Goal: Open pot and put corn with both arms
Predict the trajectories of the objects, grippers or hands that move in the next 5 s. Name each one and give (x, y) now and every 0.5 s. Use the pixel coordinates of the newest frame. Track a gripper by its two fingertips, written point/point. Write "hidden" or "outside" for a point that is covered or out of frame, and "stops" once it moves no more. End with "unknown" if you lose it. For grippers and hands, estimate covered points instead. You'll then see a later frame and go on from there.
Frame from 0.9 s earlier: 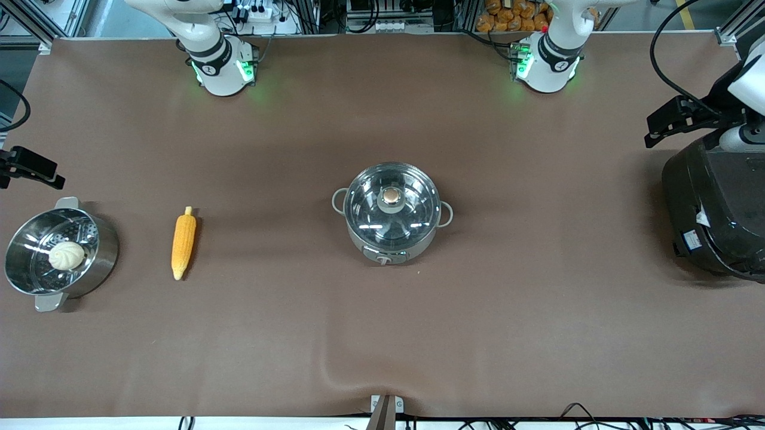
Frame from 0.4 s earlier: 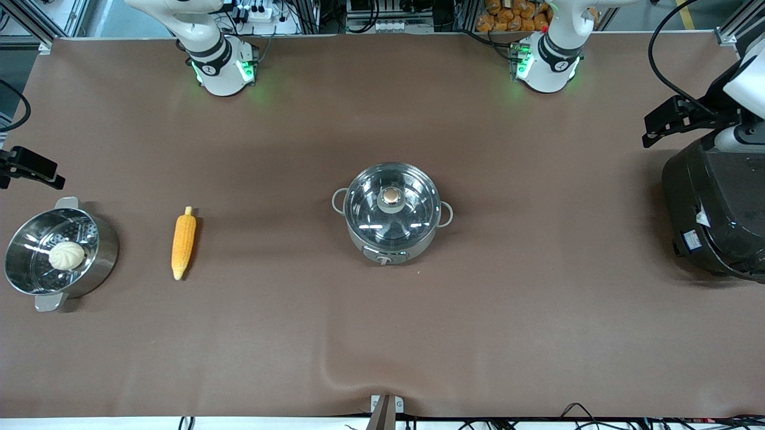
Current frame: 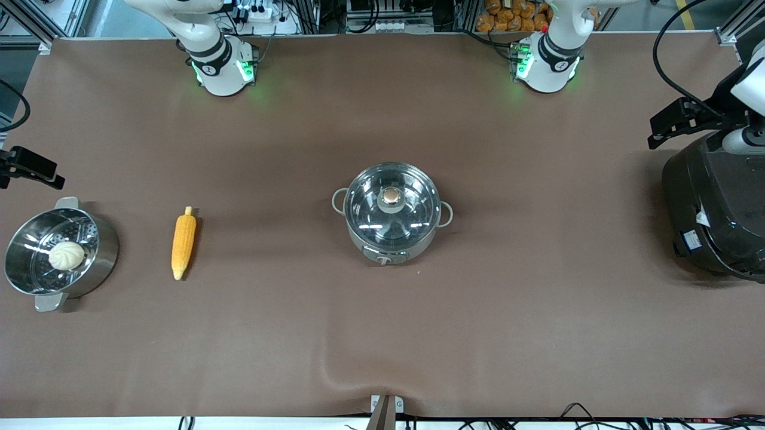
yellow corn cob: (183, 244) (183, 244) (183, 244) (183, 244) (183, 244) (183, 244) (183, 244) (186, 250) (162, 238) (165, 230) (174, 223)
glass pot lid with knob: (391, 203) (391, 203) (391, 203) (391, 203) (391, 203) (391, 203) (391, 203) (391, 203) (391, 203) (401, 206) (456, 233)
robot's left gripper: (651, 146)/(705, 147) (642, 148)/(695, 150) (621, 160)/(674, 158) (576, 171)/(625, 172) (450, 200)/(493, 200) (384, 203)/(423, 204) (367, 199)/(404, 201) (370, 200)/(405, 202) (381, 193)/(399, 193) (383, 191)/(402, 191) (443, 219)/(463, 214)
robot's right gripper: (10, 184)/(61, 185) (15, 186)/(65, 186) (18, 189)/(68, 189) (55, 208)/(100, 208) (110, 230)/(148, 228) (152, 235)/(185, 233) (165, 233)/(193, 231) (179, 241)/(193, 240) (156, 229)/(170, 226) (158, 214)/(172, 211) (168, 209)/(182, 206)

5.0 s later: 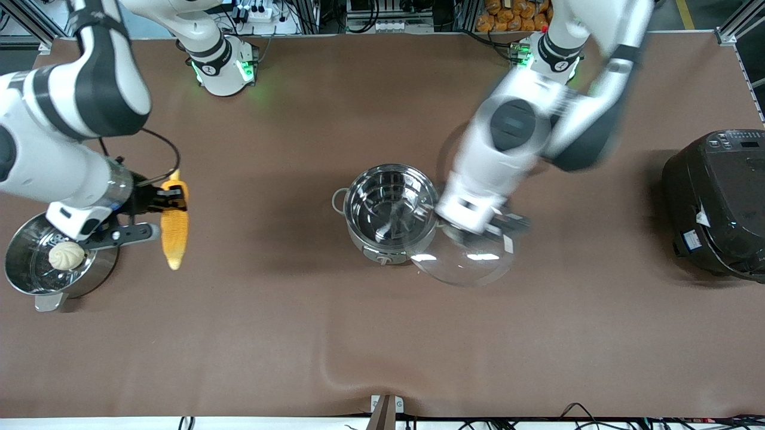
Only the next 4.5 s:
yellow corn cob: (174, 222) (301, 208) (388, 202) (387, 217) (387, 210) stops
glass pot lid with knob: (463, 237) (547, 264) (536, 256) (531, 254) stops
robot's left gripper: (453, 224)/(473, 218) (539, 257)/(557, 249) (532, 250)/(549, 244) (526, 249)/(542, 243) (522, 249)/(543, 241) (530, 248)/(562, 236) (593, 209)/(637, 202) (655, 155)/(707, 158) (632, 127)/(687, 134) (648, 121)/(702, 129)
robot's right gripper: (172, 209)/(186, 206) (299, 194)/(314, 194) (387, 189)/(400, 190) (377, 204)/(399, 207) (325, 209)/(362, 214) (197, 224)/(239, 230) (112, 199)/(159, 201) (54, 185)/(103, 183) (15, 169)/(65, 170) (10, 167)/(60, 168)

